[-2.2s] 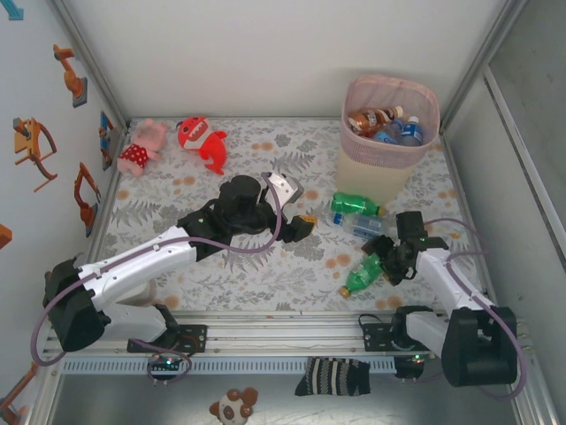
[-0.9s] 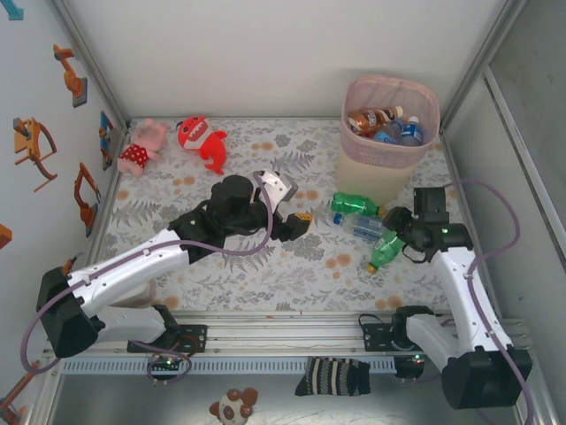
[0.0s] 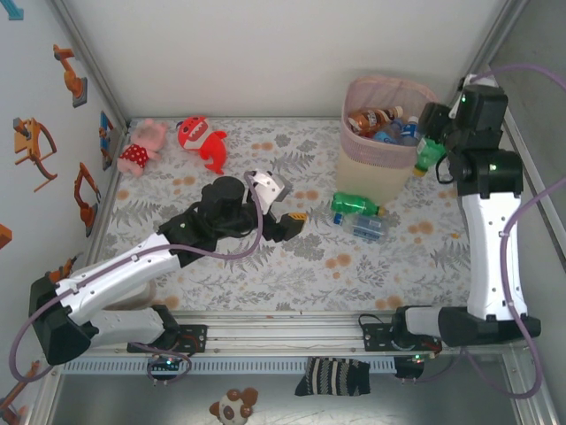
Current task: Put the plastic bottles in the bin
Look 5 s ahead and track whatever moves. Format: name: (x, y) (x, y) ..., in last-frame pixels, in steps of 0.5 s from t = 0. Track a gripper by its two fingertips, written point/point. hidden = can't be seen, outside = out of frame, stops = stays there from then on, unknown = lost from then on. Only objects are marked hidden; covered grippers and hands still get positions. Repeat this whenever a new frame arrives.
green plastic bottle: (431, 151) (421, 120) (414, 126) stops
robot's right gripper: (432, 111)/(457, 119) (422, 75)/(446, 81) (410, 100)/(432, 104) (410, 101)/(436, 105) (409, 115)/(422, 117) (410, 119)/(422, 121) (423, 114)/(437, 117) (412, 154)/(428, 159) (384, 193)/(404, 199) (355, 220)/(369, 208) (337, 221)/(343, 204)

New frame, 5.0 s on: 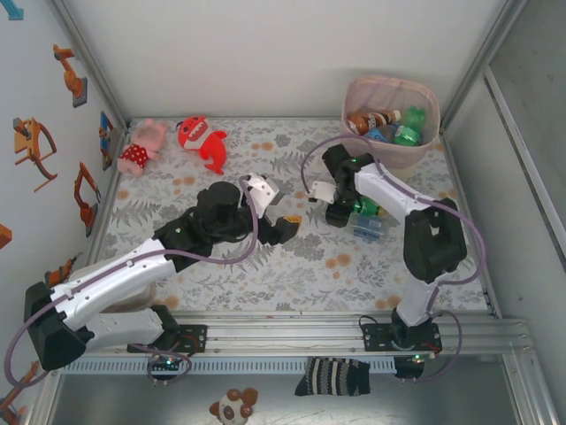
clear bottle with blue cap: (363, 226) (363, 226) (363, 226) (362, 229) (353, 226) (347, 199) (357, 138) (366, 90) (371, 93) (377, 96) (382, 96)
robot's right gripper: (335, 221)/(340, 205) (329, 223)/(333, 209) (332, 227)/(335, 214) (336, 231)/(338, 222) (324, 223)/(327, 215) (311, 178)/(317, 169) (354, 77)/(364, 76) (390, 59)/(398, 65) (399, 70)/(404, 78) (402, 70)/(412, 88) (419, 57)/(435, 74)

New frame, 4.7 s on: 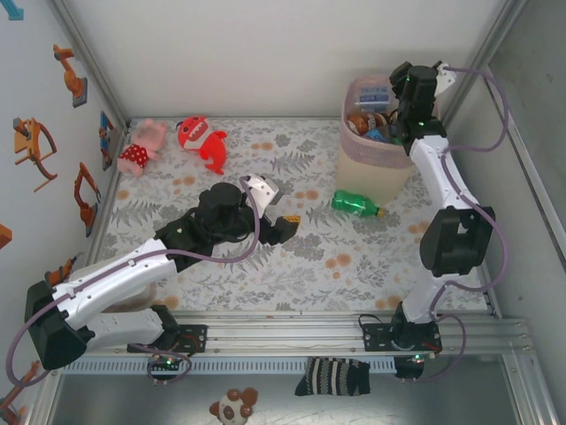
green plastic bottle: (357, 204) (357, 204) (357, 204) (357, 204) (357, 204) (357, 204) (357, 205) (357, 207) (358, 212) stops
robot's left gripper: (280, 196)/(298, 219) (282, 196)/(300, 219) (284, 196)/(302, 219) (281, 191)/(301, 211) (263, 191)/(284, 203) (250, 191)/(272, 200) (246, 191)/(268, 199) (245, 191)/(268, 198) (245, 191)/(267, 198) (244, 192)/(266, 198) (240, 191)/(263, 198)
robot's right gripper: (407, 69)/(420, 87) (413, 59)/(429, 73) (379, 80)/(392, 85) (351, 133)/(367, 127) (329, 193)/(339, 174) (331, 207)/(336, 187) (334, 211)/(338, 190) (339, 213)/(343, 192) (339, 226)/(344, 205) (340, 228)/(344, 211) (332, 224)/(339, 208)

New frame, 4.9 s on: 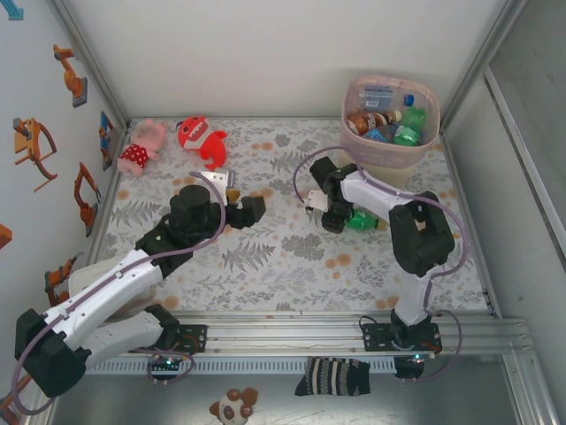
green plastic bottle: (358, 219) (361, 170) (364, 121) (381, 98) (371, 112) (373, 117) stops
robot's left gripper: (240, 191)/(263, 198) (240, 192)/(262, 199) (242, 193)/(264, 199) (243, 193)/(265, 200) (242, 193)/(264, 199) (242, 193)/(264, 198) (242, 193)/(265, 198) (241, 193)/(264, 198) (229, 191)/(253, 196) (189, 189)/(221, 192) (163, 203)/(195, 204)
robot's right gripper: (335, 227)/(341, 210) (323, 187)/(336, 173) (342, 108)/(362, 104) (390, 60)/(404, 73) (370, 90)/(383, 103) (378, 94)/(400, 110) (381, 89)/(395, 97) (367, 98)/(379, 106) (380, 97)/(395, 105) (385, 157)/(418, 164) (379, 204)/(411, 205)

